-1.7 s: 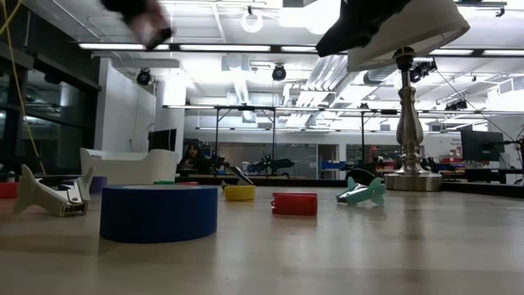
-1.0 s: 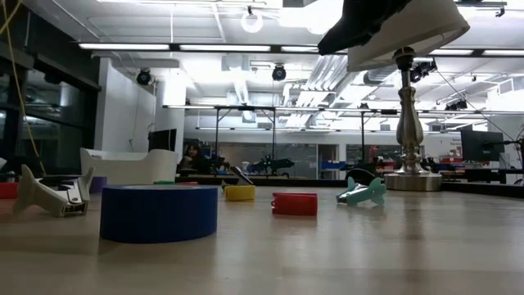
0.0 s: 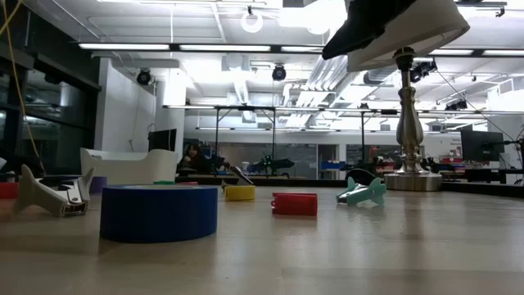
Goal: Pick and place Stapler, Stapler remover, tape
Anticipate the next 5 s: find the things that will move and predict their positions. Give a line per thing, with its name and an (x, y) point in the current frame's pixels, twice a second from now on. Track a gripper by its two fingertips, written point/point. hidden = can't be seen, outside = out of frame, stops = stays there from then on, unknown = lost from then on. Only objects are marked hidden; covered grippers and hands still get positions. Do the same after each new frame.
teal staple remover: (361, 192) (361, 192) (361, 192) (361, 192) (361, 192) (361, 192) (360, 192) (359, 193) (358, 193) (354, 192) (348, 191)
robot's left gripper: outside outside outside (35, 7)/outside (51, 6)/outside (42, 8)/outside stops
robot's right gripper: (325, 53)/(324, 57) (332, 56)/(325, 58) (352, 96)/(334, 97) (373, 135)/(347, 136) (378, 157)/(343, 159) (389, 176)/(351, 175) (381, 189)/(345, 184) (384, 201)/(347, 195) (381, 201)/(345, 193) (373, 199)/(347, 193) (363, 198)/(333, 186)

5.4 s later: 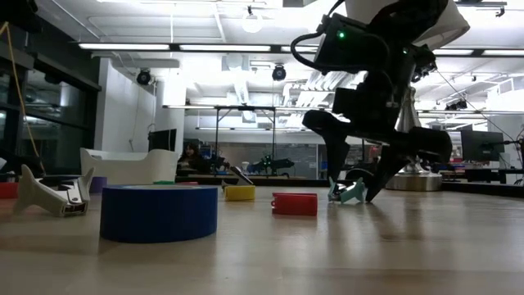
teal staple remover: (347, 191) (347, 191) (348, 192) (304, 153) (261, 102) (225, 15) (226, 6) stops
robot's left gripper: (40, 10)/outside (40, 10)/outside (40, 10)/outside outside (175, 8)/outside outside outside outside outside outside outside
robot's right gripper: (366, 199)/(332, 186) (361, 197)/(327, 184) (359, 196)/(338, 188) (338, 187)/(329, 182) (271, 106)/(268, 102) (237, 20)/(237, 19) (233, 12)/(234, 12) stops

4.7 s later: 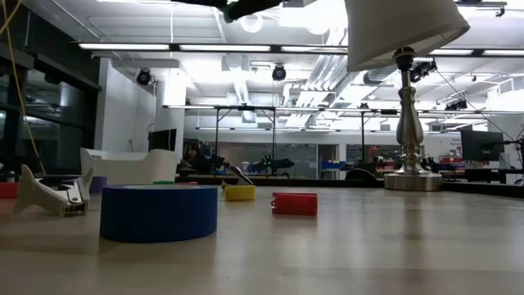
teal staple remover: (228, 8) (228, 9) (229, 11) (206, 23) (98, 20) hidden hidden hidden hidden hidden hidden
robot's left gripper: outside outside outside (219, 5)/(218, 5) (103, 19)/(90, 6) outside outside outside outside outside outside
robot's right gripper: (235, 15)/(236, 14) (234, 14)/(235, 14) (235, 15)/(236, 15) (248, 17)/(250, 15) (269, 59)/(270, 59) (279, 80)/(279, 80) (278, 83)/(278, 85) (275, 79)/(274, 82) (254, 106)/(255, 108) (252, 153)/(254, 152) (247, 167)/(249, 165)

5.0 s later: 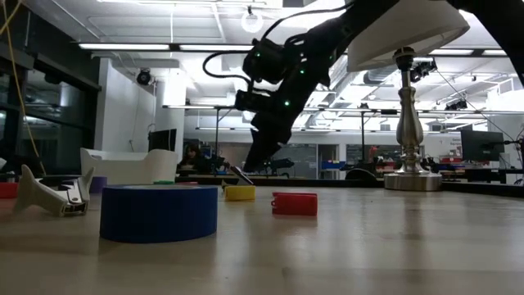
black and silver stapler: (237, 180) (237, 180) (237, 180) (244, 175) (241, 96) (239, 17) hidden hidden hidden hidden hidden
robot's left gripper: outside outside outside outside (95, 33)/(80, 6) (200, 22)/(200, 9) outside outside outside stops
robot's right gripper: (247, 167)/(249, 165) (244, 180)/(246, 177) (245, 189)/(246, 187) (250, 181)/(250, 180) (242, 94)/(242, 95) (242, 8)/(241, 10) outside outside outside outside outside

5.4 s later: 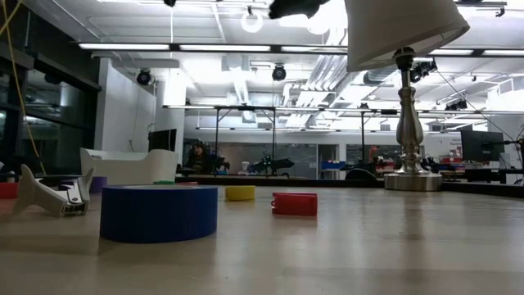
robot's left gripper: outside outside outside outside outside outside outside outside (33, 76)/outside (117, 126)/(43, 98) (112, 151)/(31, 129)
robot's right gripper: (272, 7)/(271, 13) (292, 19)/(291, 23) (344, 43)/(341, 49) (384, 45)/(380, 56) (403, 65)/(398, 77) (410, 80)/(404, 92) (410, 85)/(404, 97) (411, 89)/(405, 100) (412, 93)/(406, 104) (417, 109)/(412, 120) (416, 111)/(411, 121)

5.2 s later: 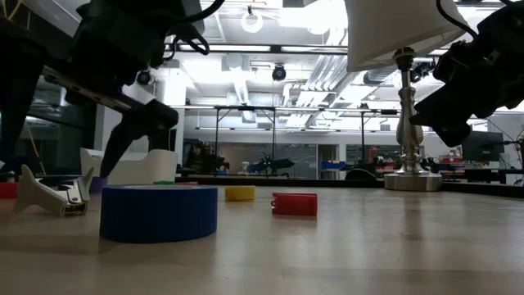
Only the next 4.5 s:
white staple remover: (53, 193) (53, 193) (53, 193) (53, 193) (53, 193) (54, 193) (55, 193) (81, 186) (98, 182) (53, 175)
robot's left gripper: (109, 159)/(15, 132) (122, 159)/(30, 136) (122, 159)/(32, 133) (116, 157)/(25, 124) (121, 160)/(33, 139) (102, 186)/outside (112, 186)/(17, 173) (103, 183)/(52, 177) (112, 178)/(87, 175) (70, 176)/(40, 169)

